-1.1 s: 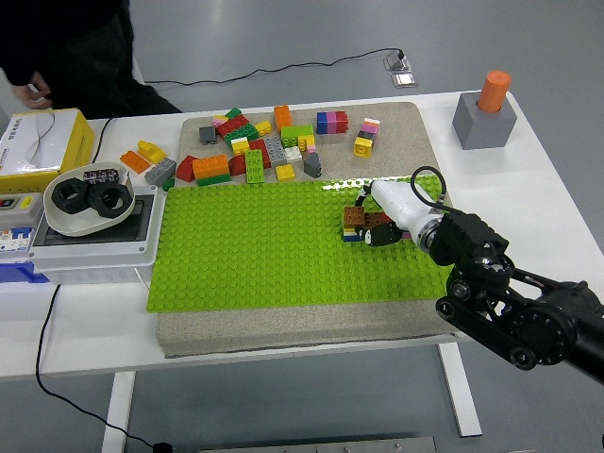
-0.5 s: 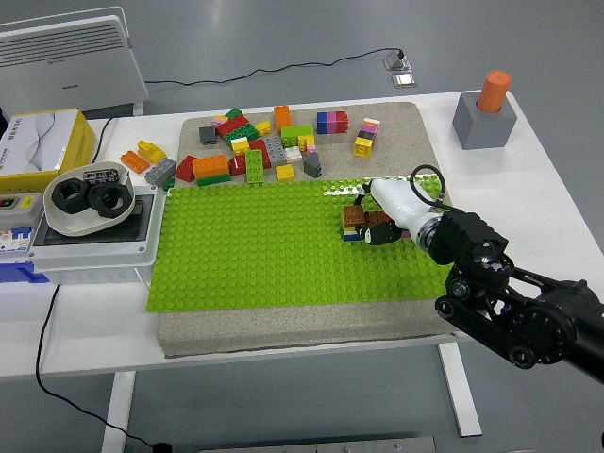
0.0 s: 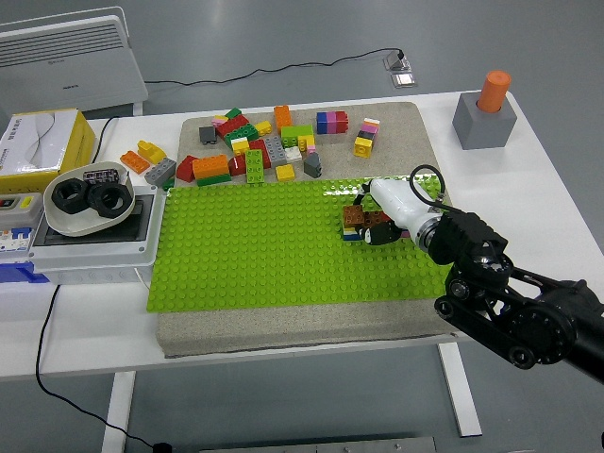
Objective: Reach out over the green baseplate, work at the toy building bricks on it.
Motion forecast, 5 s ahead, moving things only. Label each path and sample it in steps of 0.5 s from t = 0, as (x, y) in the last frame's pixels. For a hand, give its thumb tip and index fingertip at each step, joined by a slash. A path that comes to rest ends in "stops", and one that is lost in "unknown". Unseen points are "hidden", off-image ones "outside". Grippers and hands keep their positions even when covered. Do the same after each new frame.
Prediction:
white five-fingered robot hand: (357, 228)/(356, 205) (357, 228)/(354, 203) (357, 227)/(352, 202) (358, 228)/(351, 204) (357, 229)/(349, 201) (348, 228)/(343, 184) (337, 232)/(342, 187) (337, 243)/(348, 206) (339, 245)/(352, 208) stops

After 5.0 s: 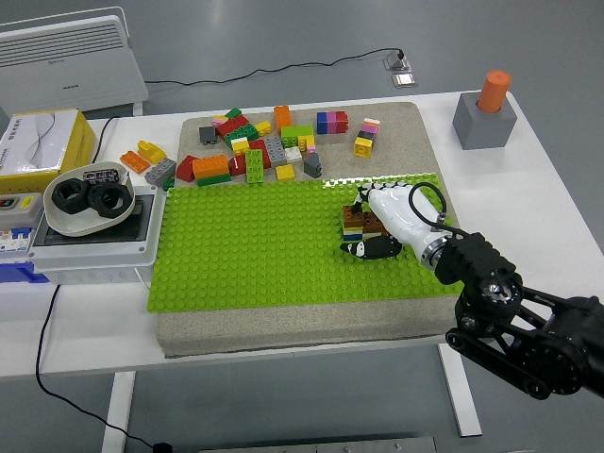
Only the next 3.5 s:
white five-fingered robot hand: (340, 246)/(354, 212) (340, 247)/(353, 213) (341, 247)/(354, 213) (340, 243)/(354, 210) (343, 228)/(360, 196) (394, 210)/(411, 192) (428, 187)/(445, 185) (443, 179)/(460, 178)

